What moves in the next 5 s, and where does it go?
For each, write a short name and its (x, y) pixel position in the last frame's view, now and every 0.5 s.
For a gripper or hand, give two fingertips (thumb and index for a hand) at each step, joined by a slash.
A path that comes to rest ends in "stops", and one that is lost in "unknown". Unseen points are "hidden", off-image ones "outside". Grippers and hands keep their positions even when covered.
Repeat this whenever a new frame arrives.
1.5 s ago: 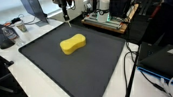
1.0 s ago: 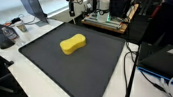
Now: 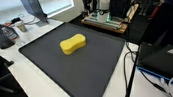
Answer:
thin wooden stick: (88, 13) (90, 14) (89, 16) (77, 22) (67, 25) (60, 27) (56, 30) (52, 32) (50, 32) (53, 35) (63, 37)
gripper: (87, 9)/(88, 9) (93, 8)/(94, 8) (87, 10)/(89, 11) (73, 15)/(75, 17) (62, 18)/(62, 19) (56, 21)/(56, 23) (48, 24)/(48, 26) (46, 26)/(46, 28) (45, 27)/(45, 28) (48, 29)/(48, 31) (59, 32)/(60, 33)

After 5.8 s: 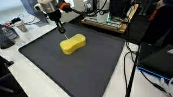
thin wooden stick: (66, 36) (64, 39) (65, 41) (66, 42) (66, 43) (66, 44) (67, 45) (67, 45) (67, 43) (67, 41) (67, 38)
gripper: (62, 32)/(63, 33) (61, 35)/(61, 36) (62, 36)/(62, 37) (64, 38)/(64, 40) (64, 40)/(65, 42) (64, 41)/(65, 42) (65, 41)/(65, 43) (65, 41)/(66, 43) (64, 40)/(65, 41) (64, 37)/(65, 38) (65, 33)/(66, 35)

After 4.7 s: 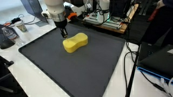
thin wooden stick: (67, 40) (67, 37) (69, 37) (71, 38) (72, 39) (69, 38) (66, 38) (63, 39) (57, 37) (52, 35) (51, 36)
gripper: (65, 36)/(65, 37) (65, 32)/(66, 34) (67, 32)/(68, 33) (70, 34)/(71, 35) (71, 35)/(72, 36) (66, 34)/(67, 35) (63, 34)/(64, 35) (59, 35)/(61, 37) (52, 34)/(53, 35) (47, 31)/(48, 32) (45, 32)/(46, 32)

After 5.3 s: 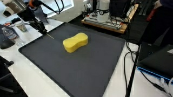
thin wooden stick: (50, 36) (53, 34) (59, 30) (65, 26) (70, 25) (74, 23) (76, 20) (80, 19) (81, 18) (84, 15) (94, 14)
gripper: (45, 33)/(46, 33) (48, 31)/(49, 31) (53, 26)/(54, 26) (62, 23)/(62, 23) (67, 22)/(68, 22) (72, 19)/(72, 19) (73, 16)/(74, 16) (79, 15)/(80, 15) (78, 14)/(79, 14) (81, 10)/(82, 10) (93, 9)/(95, 9)

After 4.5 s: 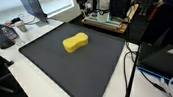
thin wooden stick: (84, 14) (95, 14) (101, 15) (101, 16) (101, 17) (99, 19) (95, 22) (89, 28) (79, 28) (77, 28) (77, 28)
human hand: (158, 3)/(157, 7) (158, 3)/(157, 7) (158, 3)/(157, 8) (157, 4)/(157, 9) stops
gripper: (82, 9)/(83, 9) (94, 9)/(96, 9) (99, 10)/(101, 10) (99, 10)/(101, 11) (101, 9)/(103, 10) (99, 9)/(100, 11) (97, 15)/(99, 17) (88, 20)/(90, 22) (77, 21)/(78, 23) (68, 20)/(69, 22) (70, 20)/(71, 22)

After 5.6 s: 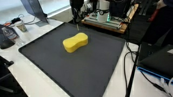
thin wooden stick: (78, 27) (77, 30) (77, 33) (77, 35) (78, 36) (79, 37) (80, 38) (80, 38) (80, 38) (79, 37) (78, 36)
human hand: (157, 4)/(157, 9) (157, 4)/(157, 8) (158, 4)/(157, 8) (158, 4)/(157, 8) (160, 3)/(159, 7) (163, 3)/(162, 7) (164, 3)/(163, 8) (164, 3)/(164, 8) (164, 3)/(163, 8) (162, 3)/(161, 8) (160, 3)/(159, 8)
gripper: (76, 22)/(76, 23) (75, 22)/(76, 24) (76, 28)/(77, 29) (74, 31)/(75, 32) (76, 33)/(76, 34) (77, 34)/(78, 35) (79, 35)/(79, 36) (78, 35)/(79, 37) (78, 36)/(79, 37) (77, 34)/(77, 36) (75, 32)/(76, 33)

